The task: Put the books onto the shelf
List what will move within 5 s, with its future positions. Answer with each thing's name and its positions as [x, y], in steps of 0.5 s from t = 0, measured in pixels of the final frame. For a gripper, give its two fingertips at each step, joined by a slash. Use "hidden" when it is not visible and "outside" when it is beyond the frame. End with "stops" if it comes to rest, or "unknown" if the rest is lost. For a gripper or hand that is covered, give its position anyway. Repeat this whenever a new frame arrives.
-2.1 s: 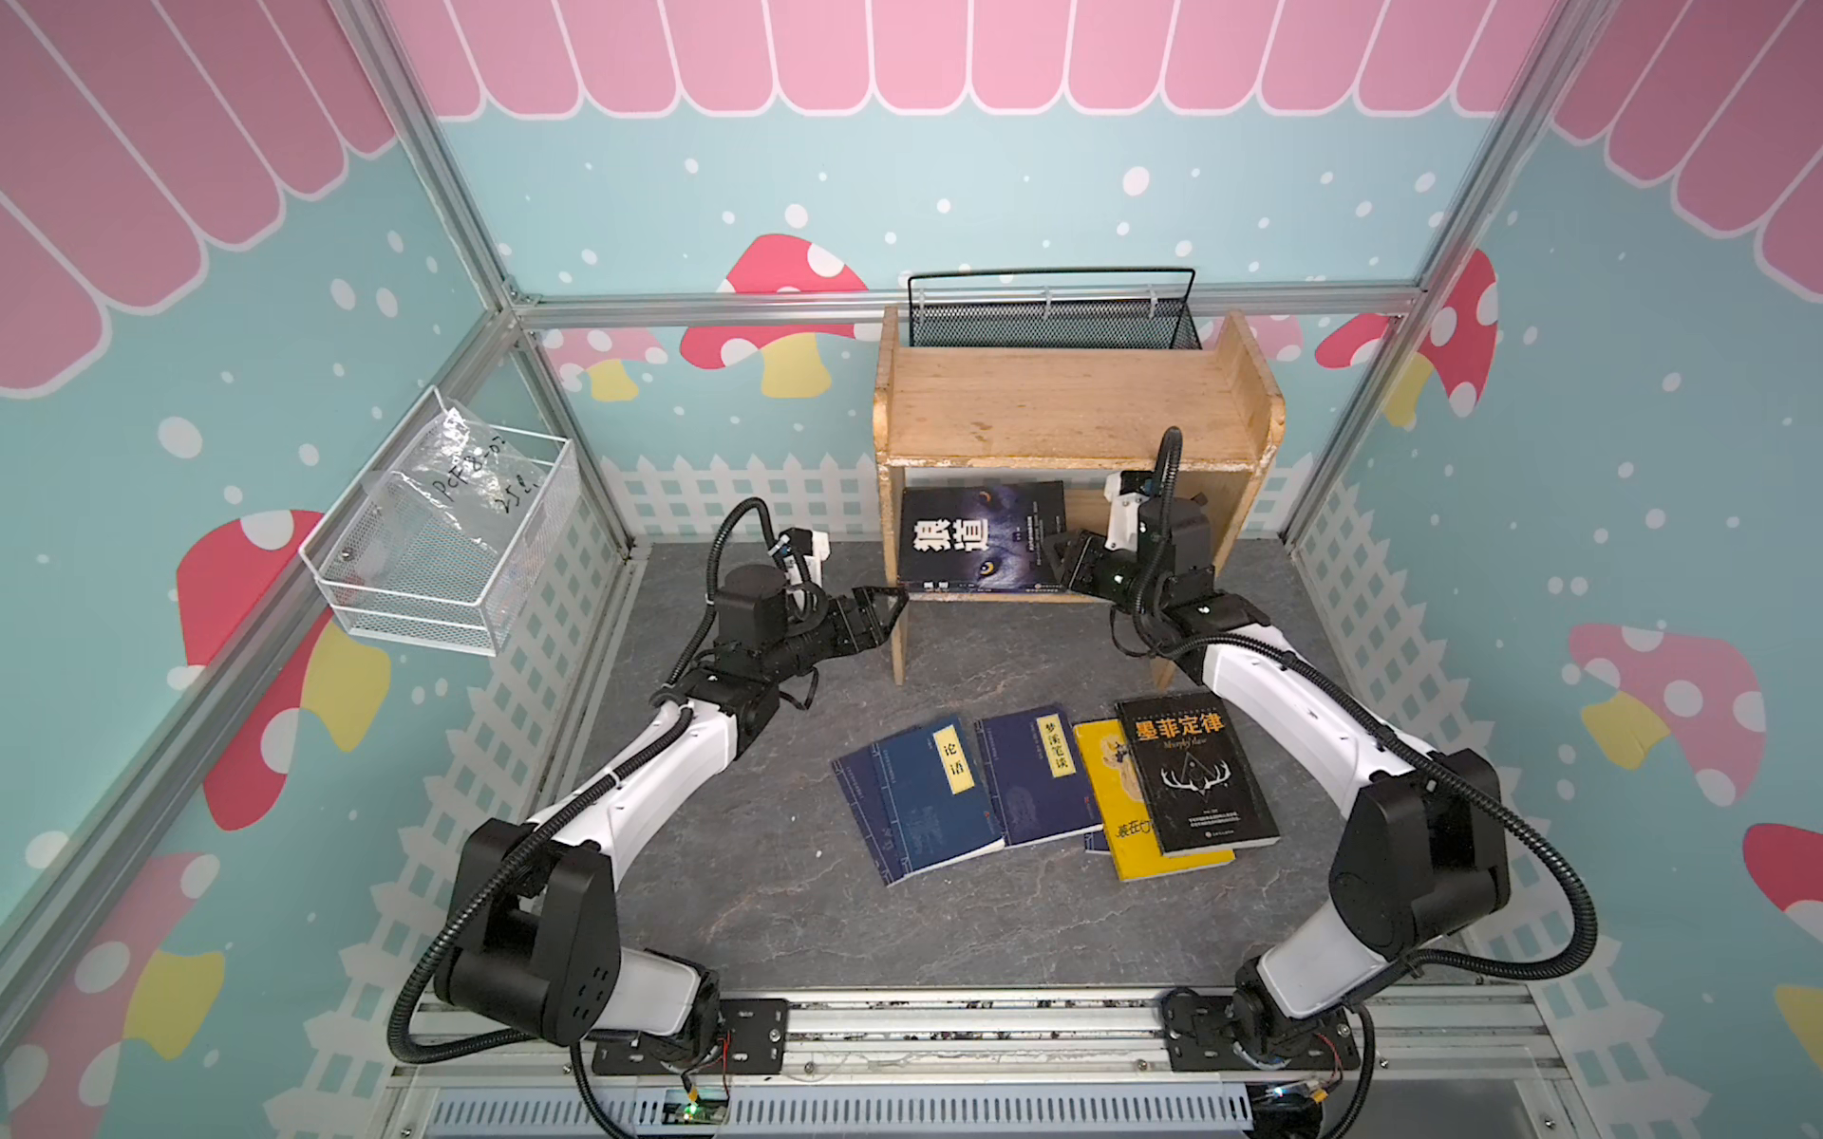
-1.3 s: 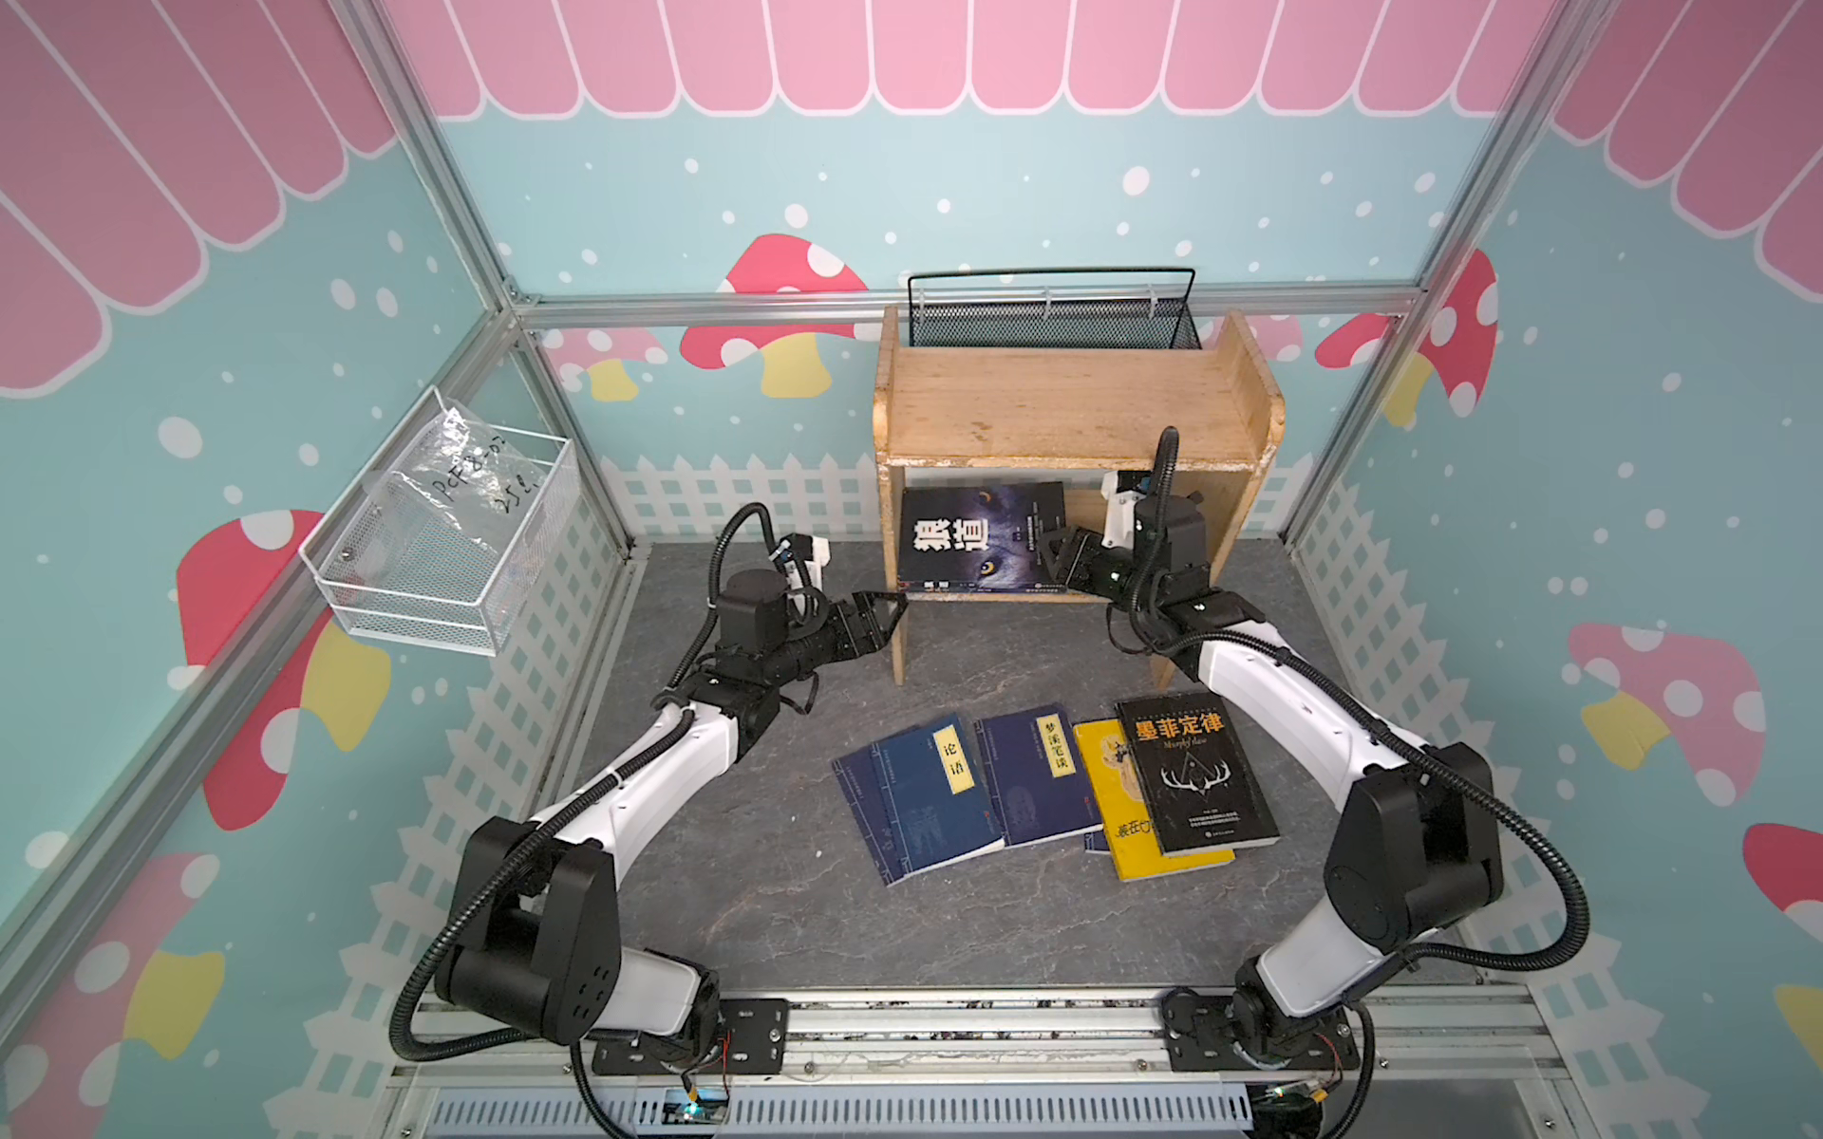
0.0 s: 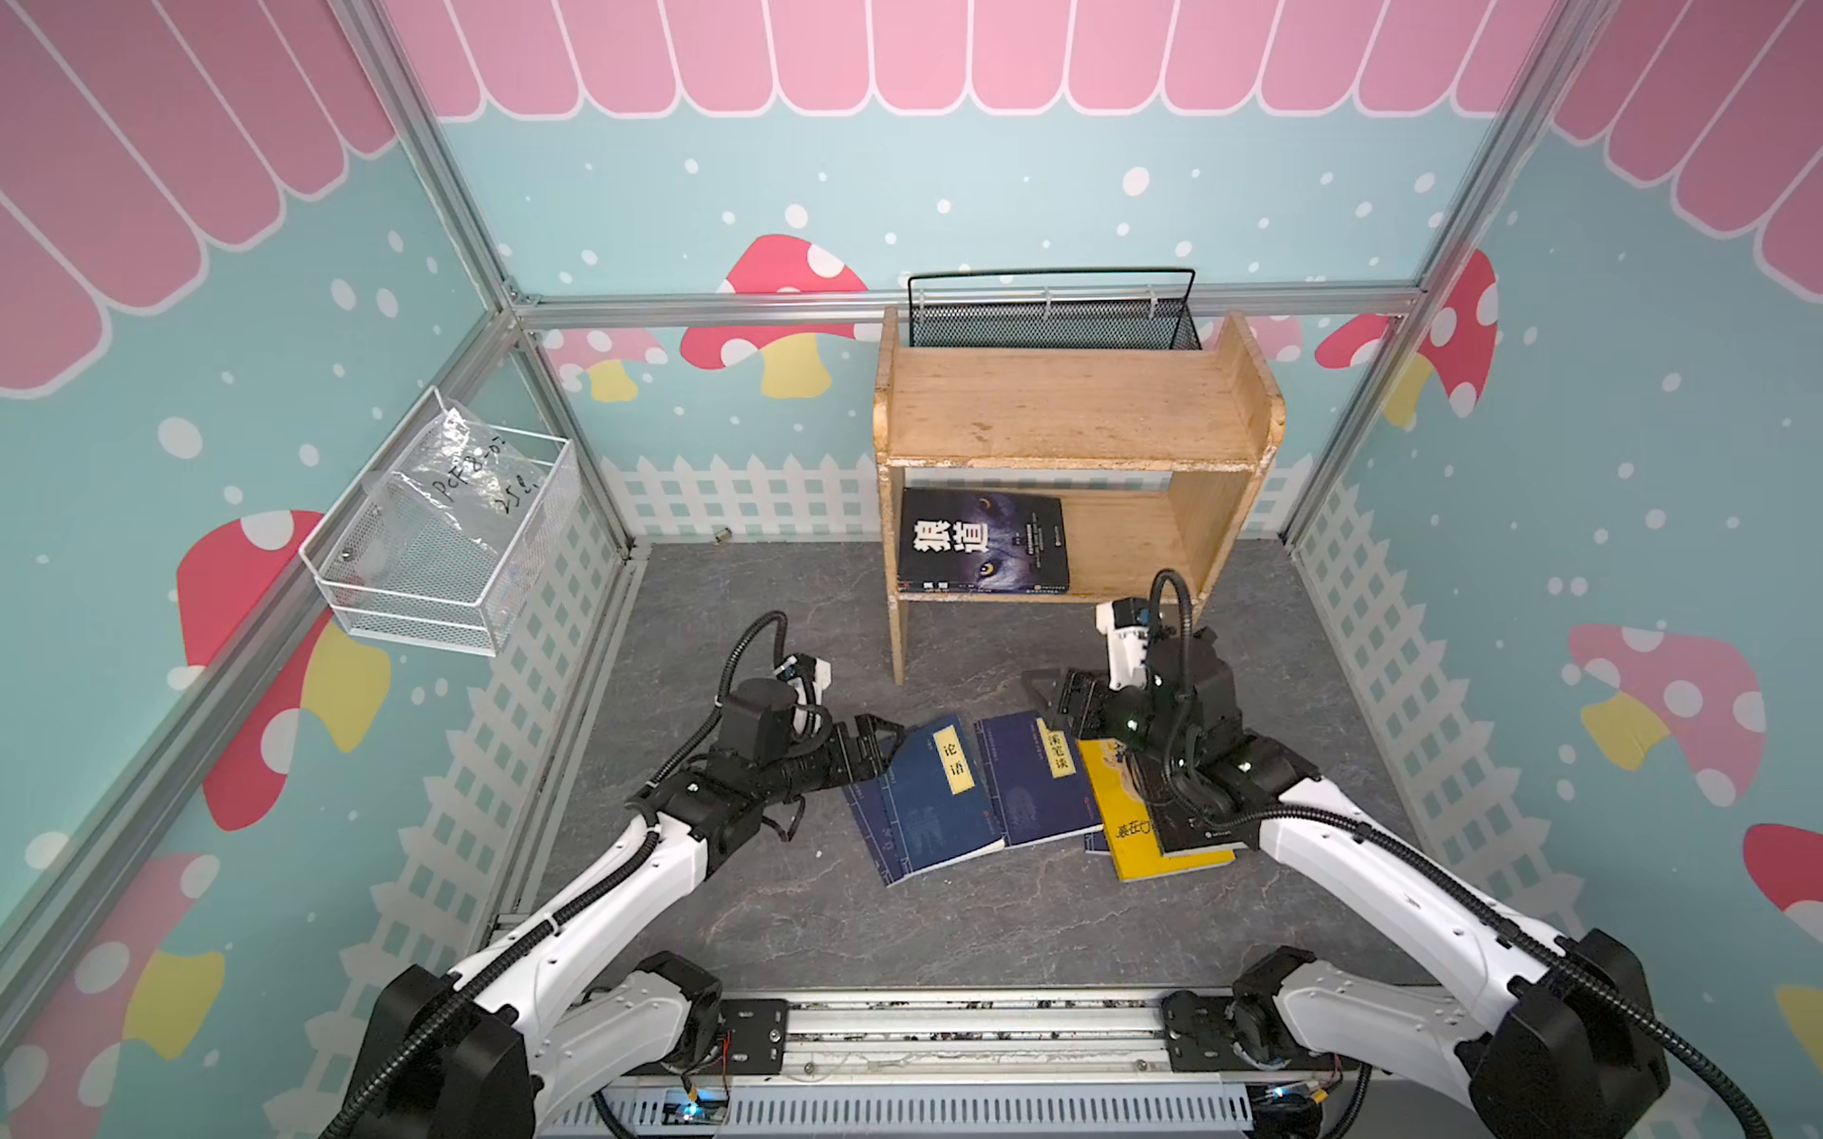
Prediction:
black antler-cover book: [1194, 772] [1194, 772] [1194, 772] [1189, 772] [1166, 773] [1143, 774] [1117, 765] [1101, 761] [1085, 748] [1039, 644] [1010, 587]
robot's left gripper: [850, 748]/[903, 735] [860, 827]/[912, 800] [875, 781]/[929, 761] [997, 777]/[1056, 775] [1042, 790]/[1100, 790] [1051, 784]/[1104, 776] [1078, 771]/[1120, 756] [1078, 768]/[1085, 765] [1064, 757]/[1070, 755] [1020, 644]/[1026, 641] [994, 598]/[1000, 594]
robot's right gripper: [1024, 678]/[1069, 678] [978, 779]/[1011, 781] [1049, 722]/[1104, 733] [1205, 702]/[1273, 738] [1168, 729]/[1213, 753] [1145, 738]/[1183, 762] [1119, 734]/[1155, 754] [1103, 726]/[1136, 747] [1110, 684]/[1142, 707] [1131, 645]/[1156, 661] [1100, 656]/[1100, 669]

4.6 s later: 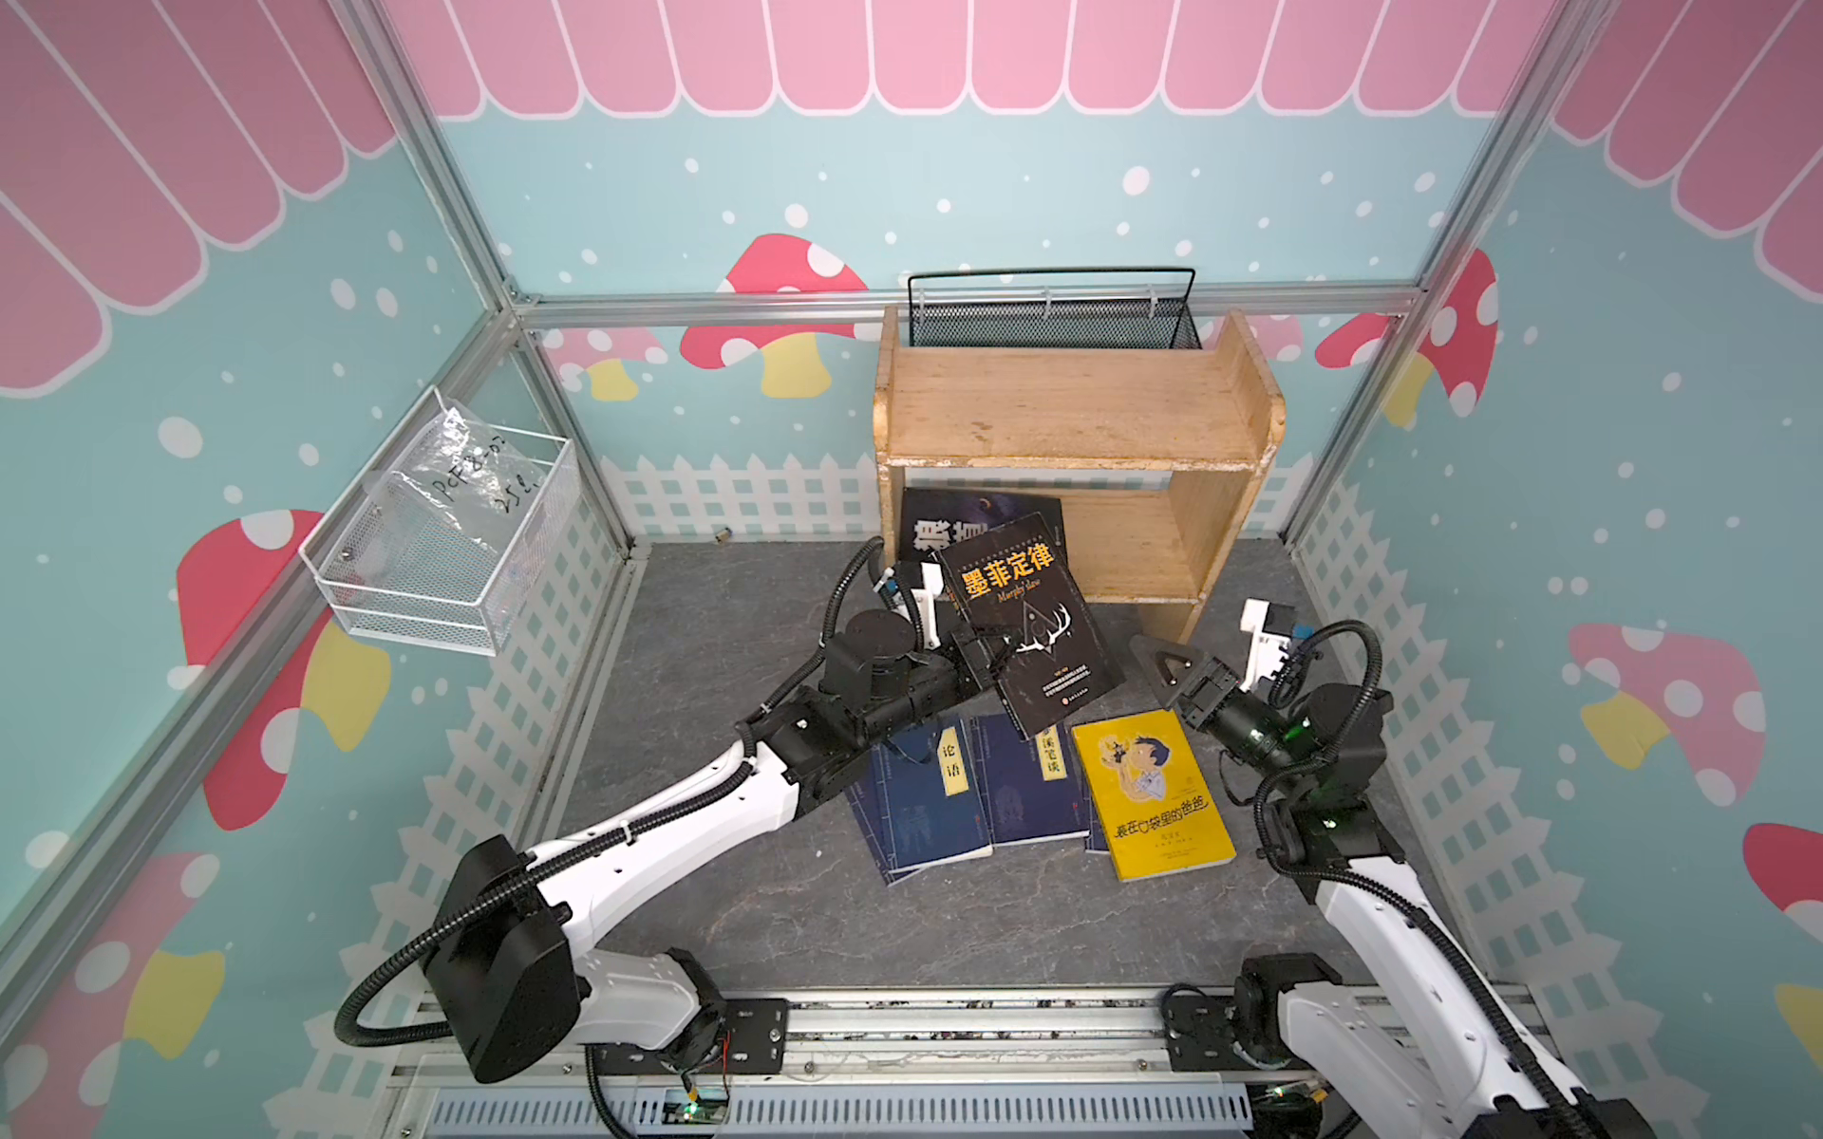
black antler-cover book: [1028, 621] [1006, 578] [1007, 574] [1010, 572] [1025, 574] [1040, 579] [1034, 586] [1030, 573] [1008, 547] [988, 530] [991, 527]
robot's left gripper: [1013, 637]/[1019, 634] [995, 590]/[1000, 586] [996, 583]/[1001, 579] [993, 589]/[1005, 578] [925, 586]/[951, 562] [921, 609]/[951, 598] [953, 598]/[964, 592] [957, 585]/[960, 582] [945, 562]/[946, 558] [931, 545]/[933, 540] [937, 543]/[939, 538]
robot's right gripper: [1134, 637]/[1153, 651] [1085, 655]/[1084, 668] [1044, 626]/[1037, 634] [1036, 615]/[1033, 618] [1062, 611]/[1061, 615] [1079, 620]/[1078, 623] [1075, 630]/[1074, 632] [1074, 609]/[1072, 619] [1080, 591]/[1084, 607] [1087, 573]/[1102, 588] [1069, 559]/[1093, 570]

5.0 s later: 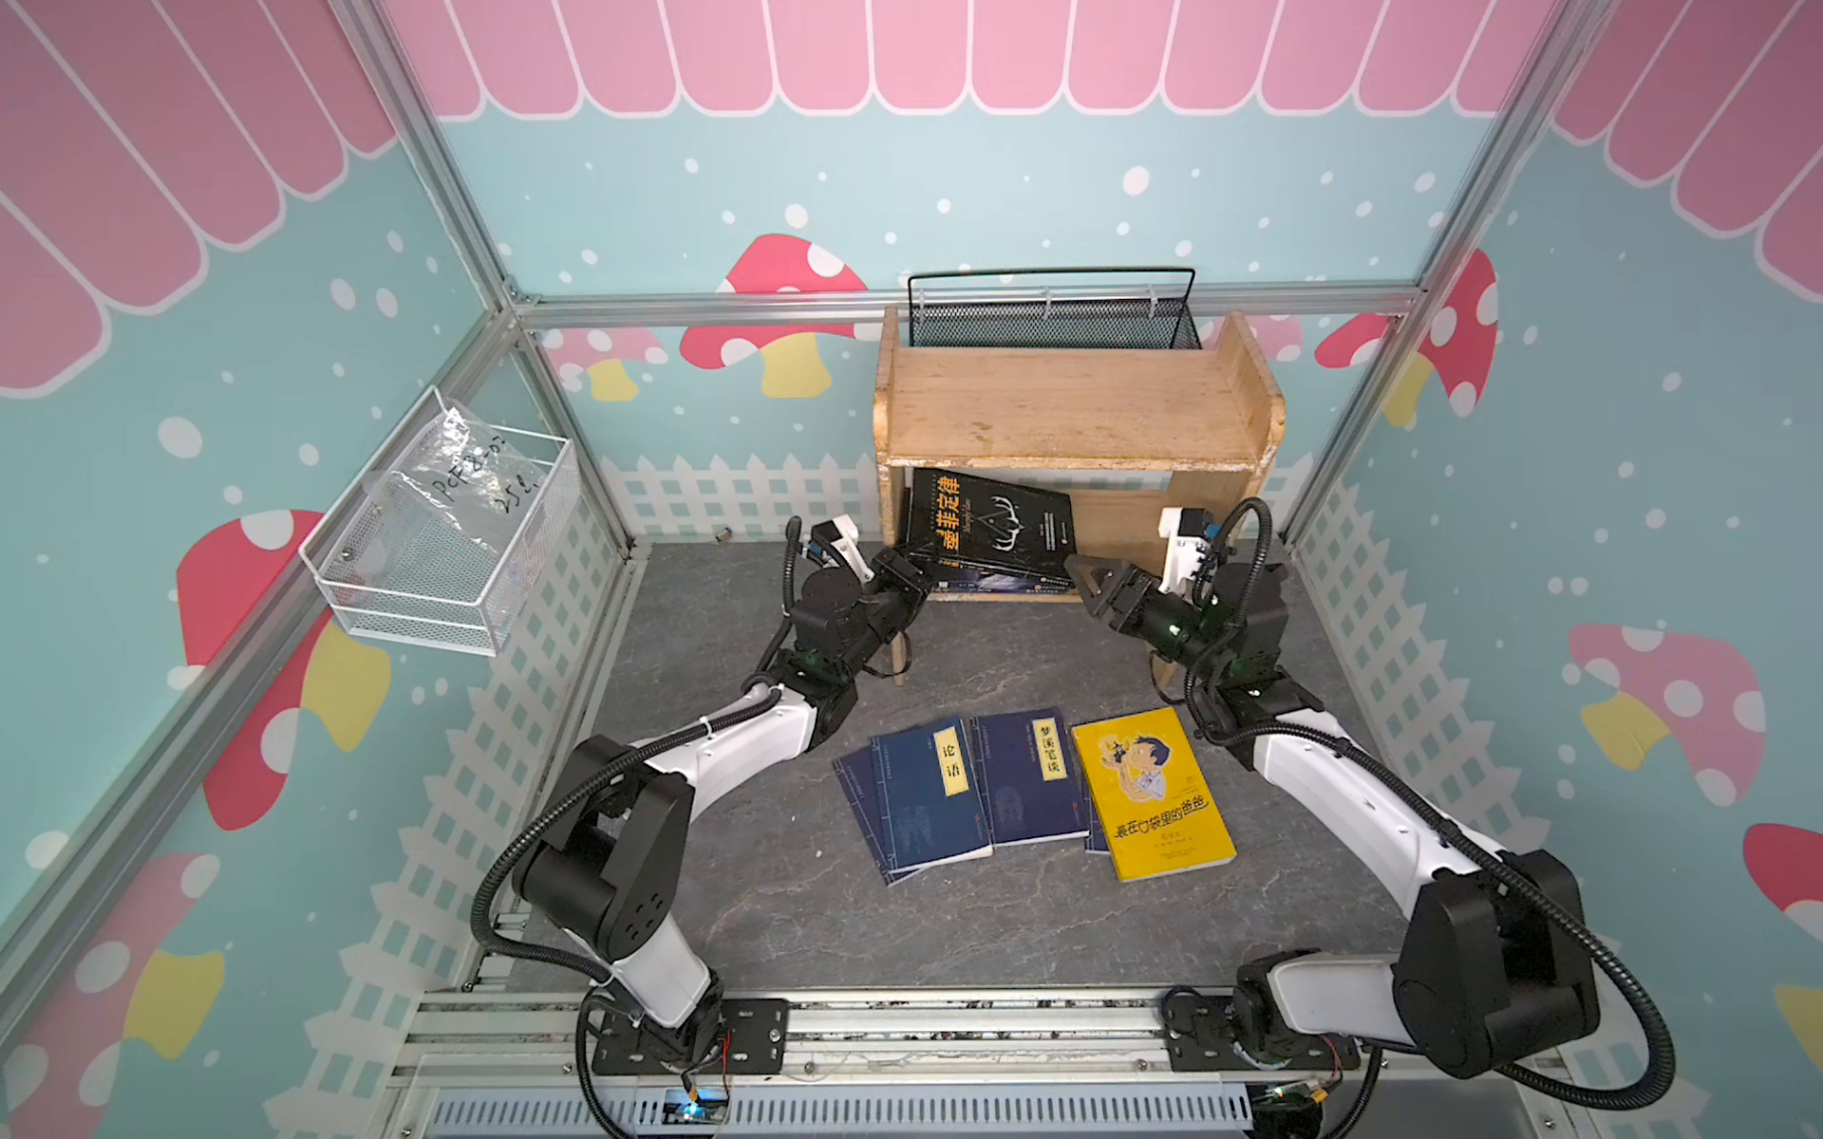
robot's left gripper: [937, 543]/[939, 538] [937, 542]/[939, 537] [934, 541]/[936, 536] [933, 553]/[941, 533] [920, 566]/[935, 533] [826, 564]/[857, 531] [815, 614]/[864, 587] [908, 710]/[968, 704] [993, 776]/[1055, 772] [1060, 788]/[1121, 787] [1083, 784]/[1142, 776]
robot's right gripper: [1069, 559]/[1093, 570] [1048, 565]/[1075, 575] [1046, 554]/[1072, 563] [1044, 557]/[1069, 566] [1043, 559]/[1068, 568] [1040, 557]/[1068, 566] [1051, 548]/[1091, 556] [1099, 683]/[1154, 698] [1113, 739]/[1175, 762] [1155, 742]/[1215, 773] [1137, 745]/[1186, 766]

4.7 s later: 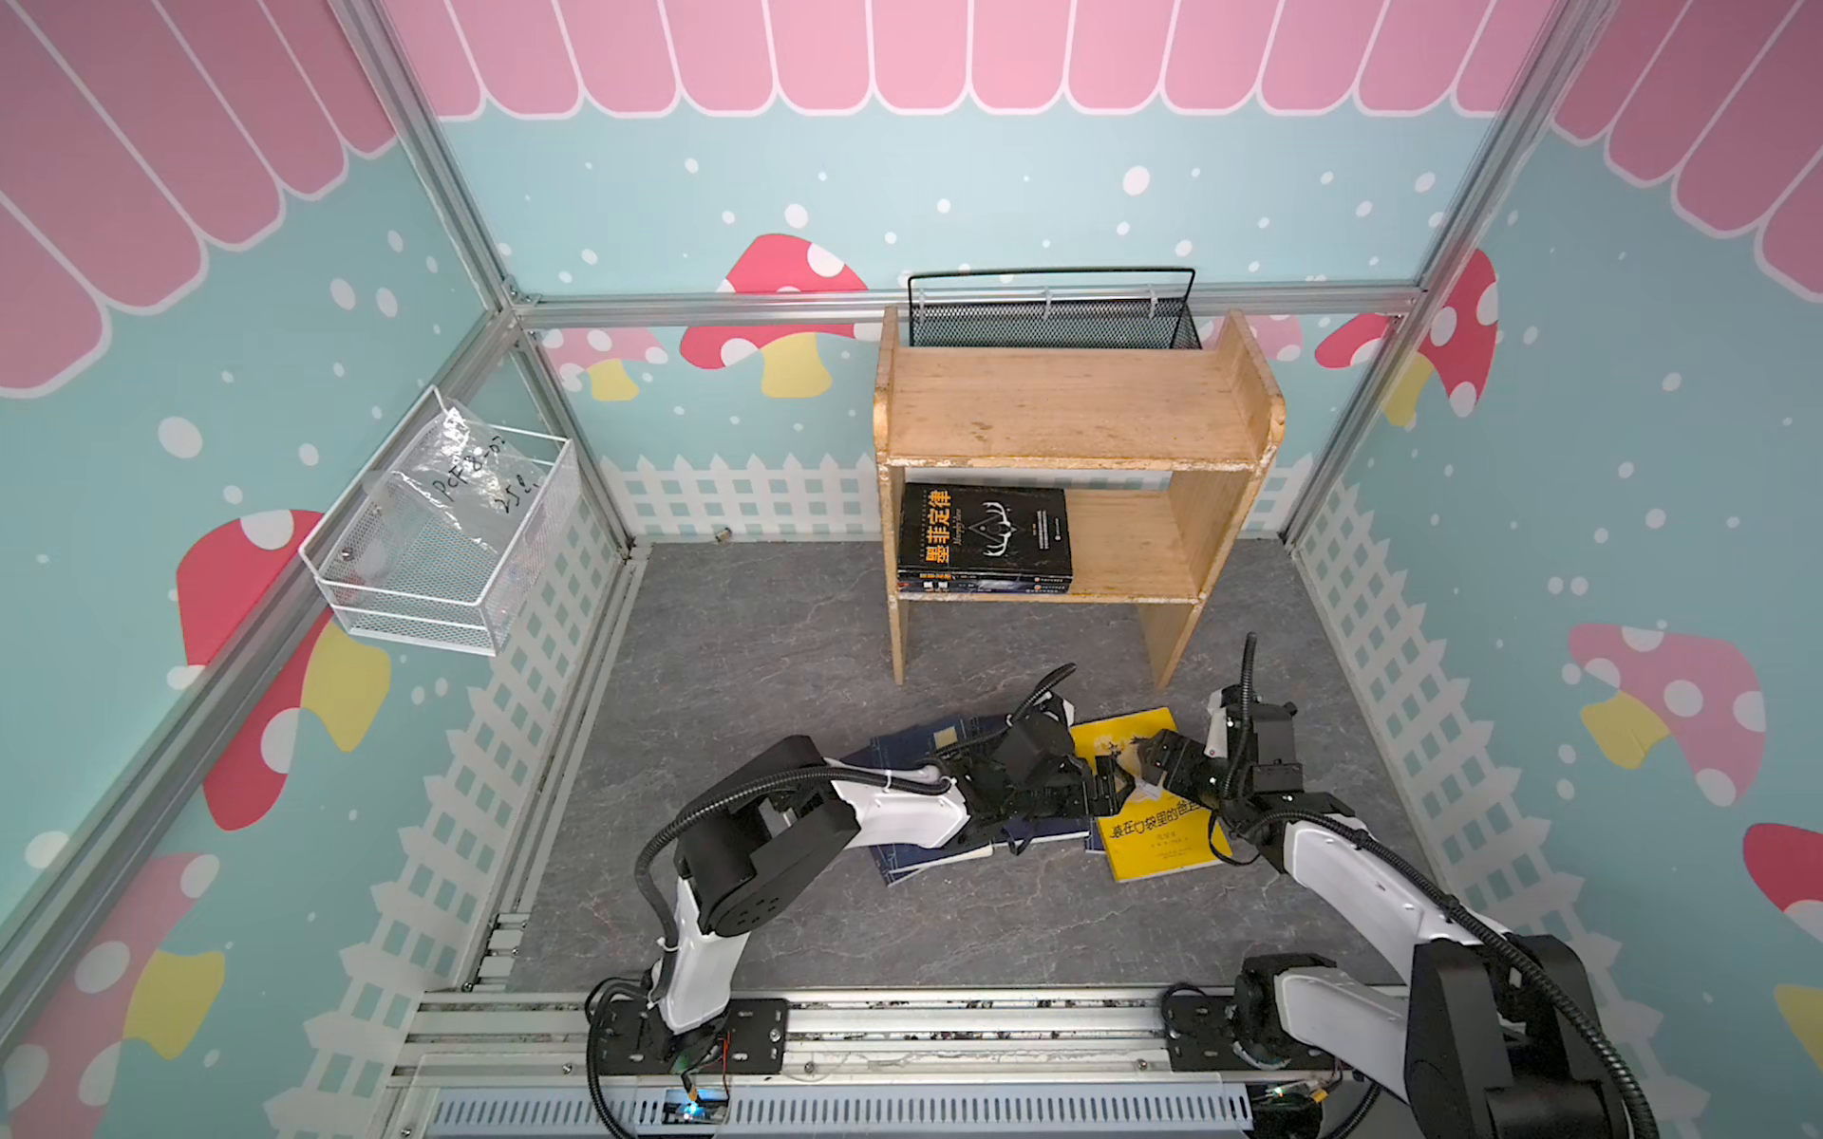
yellow book: [1148, 794] [1148, 789] [1128, 777] [1128, 769] [1118, 764] [1107, 758] [1029, 674] [1009, 596] [1014, 577] stops
robot's left gripper: [1073, 788]/[1133, 784] [1086, 780]/[1140, 769] [1073, 759]/[1108, 739] [1097, 753]/[1123, 734] [1093, 762]/[1104, 755] [1082, 747]/[1088, 744] [995, 669]/[1000, 667] [980, 586]/[985, 583] [989, 572]/[993, 569] [1001, 575]/[1005, 572] [996, 586]/[1012, 572]
robot's right gripper: [1140, 749]/[1195, 773] [1138, 746]/[1185, 766] [1130, 749]/[1170, 768] [1119, 742]/[1158, 760] [1114, 738]/[1151, 755] [1122, 693]/[1161, 711] [1131, 665]/[1152, 678] [1083, 670]/[1087, 674] [1062, 645]/[1058, 653] [1061, 633]/[1053, 638] [1051, 631]/[1049, 632]

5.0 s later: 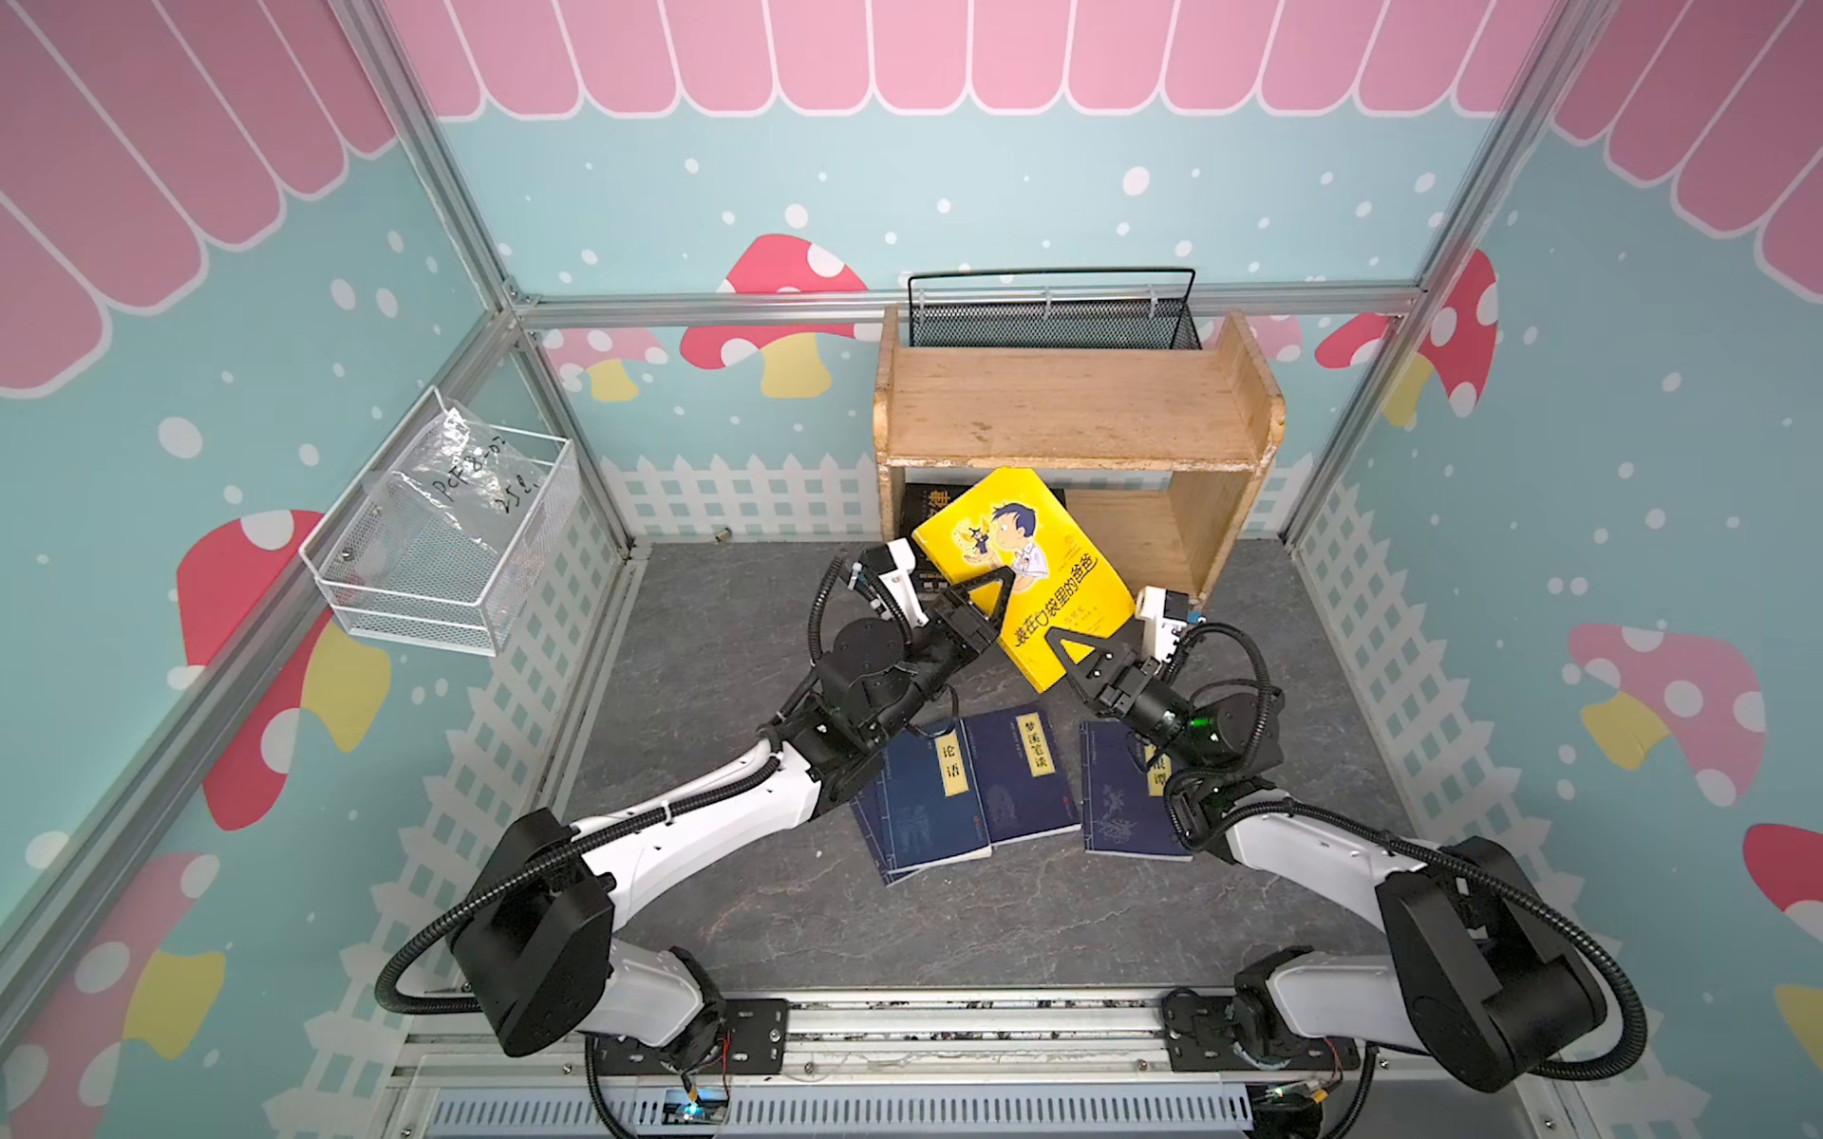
yellow book: [1025, 578] [1028, 587] [1026, 595] [1023, 596] [1019, 584] [1001, 553] [986, 530] stops
robot's left gripper: [996, 586]/[1012, 572] [919, 590]/[953, 567] [922, 602]/[956, 589] [945, 597]/[960, 588] [945, 578]/[948, 575] [942, 549]/[945, 545] [926, 526]/[928, 521] [931, 515]/[934, 511] stops
robot's right gripper: [1051, 631]/[1049, 632] [1062, 635]/[1060, 637] [1068, 638]/[1068, 640] [1067, 644]/[1066, 647] [1063, 625]/[1063, 633] [1076, 571]/[1084, 586] [1094, 557]/[1115, 573] [1084, 551]/[1111, 564] [1059, 552]/[1086, 564] [1047, 549]/[1073, 560] [1043, 546]/[1070, 557]

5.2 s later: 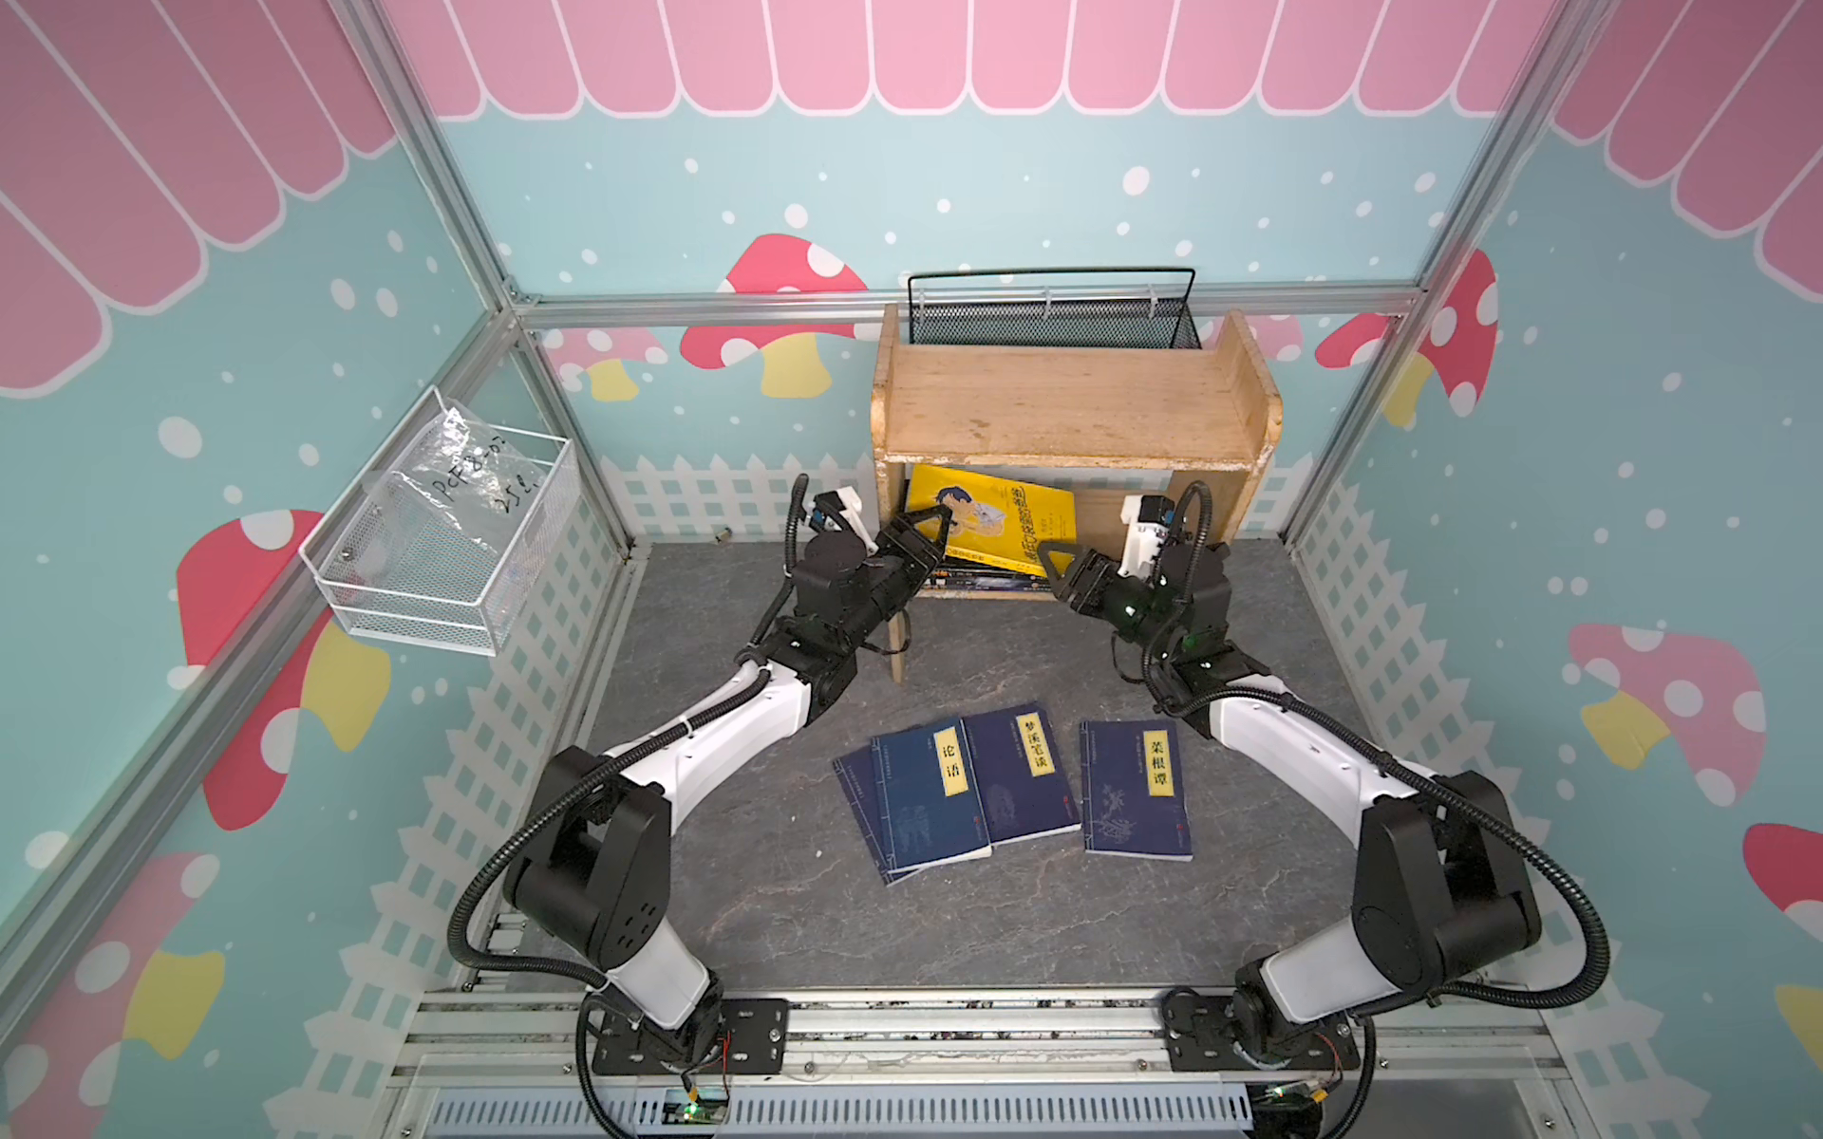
robot's left gripper: [931, 533]/[946, 509] [901, 550]/[933, 518] [857, 560]/[916, 551] [875, 580]/[931, 588] [883, 573]/[927, 577] [883, 568]/[922, 571] [880, 566]/[915, 567] [876, 571]/[910, 570] [841, 594]/[893, 590] [831, 725]/[888, 711] [848, 812]/[898, 787]
robot's right gripper: [1041, 545]/[1068, 555] [1039, 542]/[1067, 552] [1034, 546]/[1070, 552] [1037, 560]/[1082, 555] [1032, 571]/[1072, 565] [1030, 574]/[1067, 568] [1033, 572]/[1066, 565] [1032, 572]/[1066, 565] [1038, 589]/[1081, 580] [1049, 715]/[1093, 714] [991, 780]/[1028, 778]

